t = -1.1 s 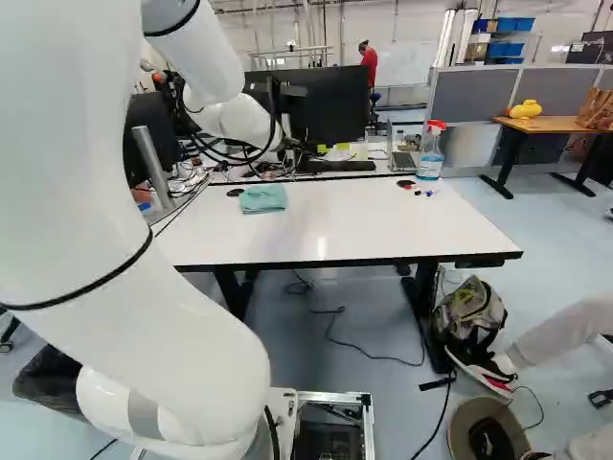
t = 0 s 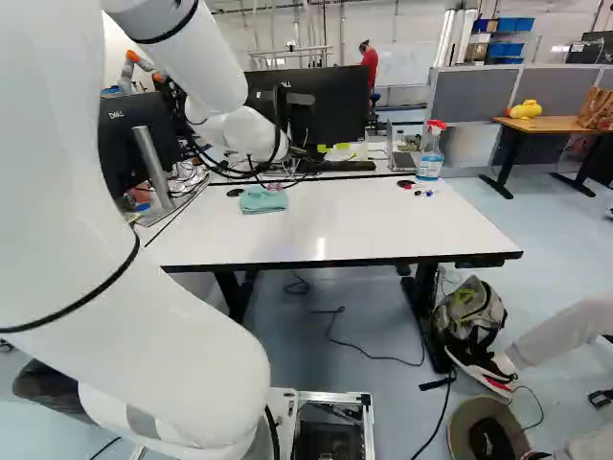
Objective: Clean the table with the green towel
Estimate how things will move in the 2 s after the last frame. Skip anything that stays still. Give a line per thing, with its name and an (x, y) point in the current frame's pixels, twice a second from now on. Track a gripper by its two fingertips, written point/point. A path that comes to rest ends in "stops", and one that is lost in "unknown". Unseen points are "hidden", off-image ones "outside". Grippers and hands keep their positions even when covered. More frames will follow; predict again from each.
robot's right gripper: (285, 157)/(322, 162) (282, 169)/(320, 173) (276, 188)/(315, 190) (269, 205)/(310, 206) (264, 216)/(306, 217)

